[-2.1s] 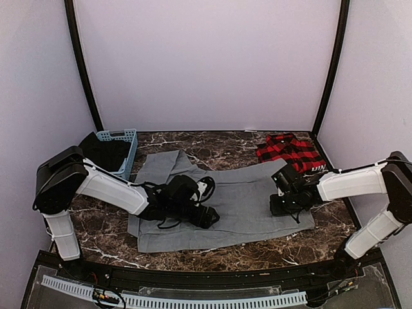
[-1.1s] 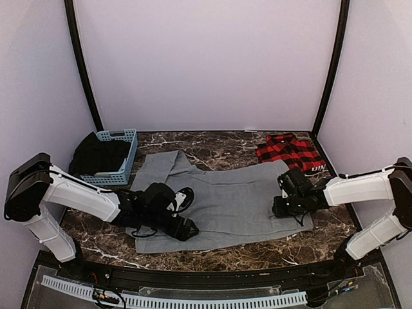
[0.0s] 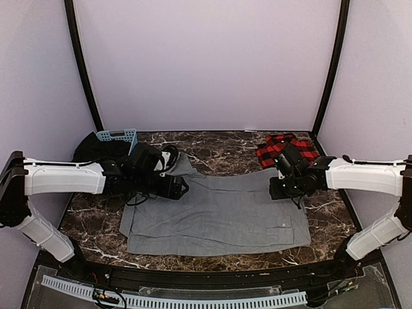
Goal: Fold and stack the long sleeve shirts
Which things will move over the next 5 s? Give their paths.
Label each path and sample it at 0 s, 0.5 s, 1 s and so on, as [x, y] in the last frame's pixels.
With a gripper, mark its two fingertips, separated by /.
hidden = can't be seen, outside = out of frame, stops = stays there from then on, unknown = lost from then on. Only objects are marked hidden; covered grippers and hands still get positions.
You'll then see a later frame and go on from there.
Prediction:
robot's left gripper: [168, 184]/[188, 189] [153, 175]/[172, 179] [152, 171]/[170, 178] [157, 173]/[162, 175] [155, 175]/[162, 179] [156, 178]/[156, 178] [150, 165]/[151, 165] [132, 137]/[133, 138] [141, 148]/[142, 148] [145, 163]/[145, 164] [148, 165]/[148, 166]
robot's right gripper: [271, 191]/[281, 190] [274, 181]/[283, 180] [271, 188]/[280, 187] [270, 190]/[279, 189] [270, 190]/[279, 190] [271, 191]/[279, 190] [276, 175]/[285, 175] [275, 162]/[287, 161] [268, 162]/[283, 159] [274, 165]/[286, 163] [276, 168]/[284, 167]

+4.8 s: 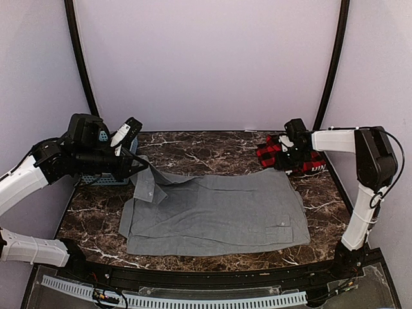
grey long sleeve shirt: [215, 212] [215, 212] [215, 212] [214, 214] [213, 216] [211, 220] [211, 221] [214, 222] stops
robot's left gripper: [147, 164]/[147, 165] [148, 167]/[149, 167] [145, 169]/[146, 169] [135, 185]/[135, 185] [130, 191]/[130, 191] [123, 198]/[123, 199] [124, 202]/[124, 203] [137, 198]/[138, 198] [172, 195]/[173, 195] [192, 186]/[200, 187] [160, 161]/[175, 164]
robot's right gripper: [275, 166]/[285, 165] [277, 169]/[280, 169] [281, 168]/[281, 168] [287, 175]/[287, 175] [289, 179]/[289, 179] [292, 187]/[293, 187] [295, 188]/[299, 188] [278, 191]/[284, 192] [269, 190]/[275, 190] [251, 197]/[258, 195] [202, 223]/[212, 210]

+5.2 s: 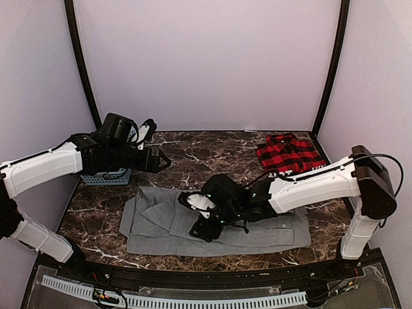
grey long sleeve shirt: [215, 222] [215, 222] [215, 222] [215, 222] [215, 222] [215, 221] [215, 219] [215, 220] [216, 218] [216, 212] [218, 212]
robot's left gripper: [154, 162]/[171, 164] [153, 165]/[170, 167] [153, 165]/[170, 167] [154, 166]/[170, 168] [154, 167]/[170, 169] [153, 168]/[170, 170] [152, 167]/[170, 169] [158, 182]/[174, 184] [160, 190]/[176, 192] [159, 186]/[174, 188] [159, 190]/[174, 192]
robot's right gripper: [191, 234]/[200, 219] [196, 242]/[202, 227] [198, 237]/[200, 232] [197, 236]/[198, 236] [198, 231]/[198, 231] [198, 226]/[198, 226] [224, 188]/[225, 188] [250, 193]/[250, 193] [252, 193]/[253, 193] [258, 161]/[258, 161] [264, 163]/[265, 163]

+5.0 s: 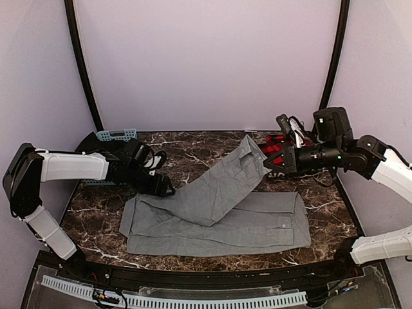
grey long sleeve shirt: [218, 212] [216, 219] stops
robot's left gripper: [159, 190]/[174, 192] [157, 196]/[171, 198] [154, 203]/[165, 204] [154, 209]/[161, 211] [160, 192]/[169, 194] [190, 203]/[198, 206] [188, 217]/[194, 219] [181, 226]/[186, 228] [179, 228]/[183, 230] [179, 229]/[183, 231] [176, 227]/[182, 231]
robot's right gripper: [264, 163]/[265, 163] [260, 185]/[261, 185] [254, 184]/[254, 184] [256, 181]/[257, 181] [264, 186]/[272, 185] [242, 195]/[250, 193] [231, 204]/[245, 196] [238, 203]/[251, 191] [256, 204]/[270, 195] [273, 214]/[290, 209] [261, 206]/[278, 203]

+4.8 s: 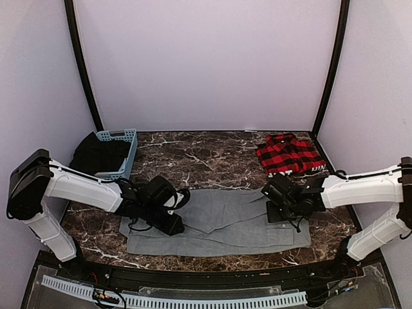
grey long sleeve shirt: [215, 222] [219, 219] [223, 215] [228, 212] [225, 208] [212, 209] [213, 209] [216, 208] [222, 204] stops
robot's left gripper: [179, 228]/[183, 231] [172, 212]/[183, 217] [158, 221]/[172, 224] [170, 200]/[182, 202] [181, 171]/[193, 173] [171, 160]/[185, 162] [163, 172]/[177, 172] [173, 173]/[185, 173] [195, 161]/[206, 162] [193, 152]/[207, 153] [170, 154]/[186, 154]
robot's right gripper: [269, 212]/[286, 209] [255, 210]/[271, 204] [259, 210]/[275, 204] [268, 212]/[284, 207] [260, 222]/[275, 219] [227, 232]/[244, 225] [213, 192]/[228, 185] [216, 190]/[232, 184] [226, 192]/[242, 186] [224, 202]/[238, 195] [216, 203]/[230, 196]

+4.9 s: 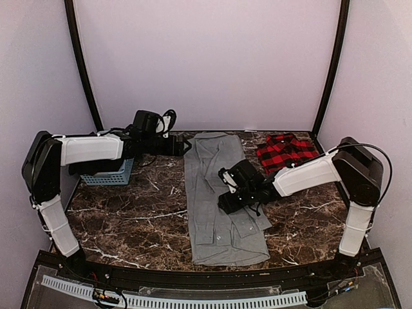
grey long sleeve shirt: [223, 203] [216, 198] [216, 198] [216, 198] [216, 201] [216, 203] [213, 206] [212, 208] [212, 210] [212, 207] [212, 194]
robot's left gripper: [175, 146]/[191, 147] [172, 186]/[188, 191] [183, 222]/[195, 239] [188, 233]/[198, 251] [194, 243]/[195, 245] [193, 248]/[193, 248] [185, 245]/[186, 246] [182, 249]/[182, 250] [180, 259]/[181, 260] [185, 236]/[185, 236] [178, 204]/[179, 204]
robot's right gripper: [219, 205]/[233, 198] [214, 200]/[228, 193] [231, 204]/[244, 197] [237, 213]/[250, 206] [243, 215]/[256, 208] [242, 238]/[254, 227] [242, 262]/[253, 248] [239, 266]/[244, 257] [240, 274]/[240, 273] [238, 226]/[239, 226] [237, 193]/[237, 193]

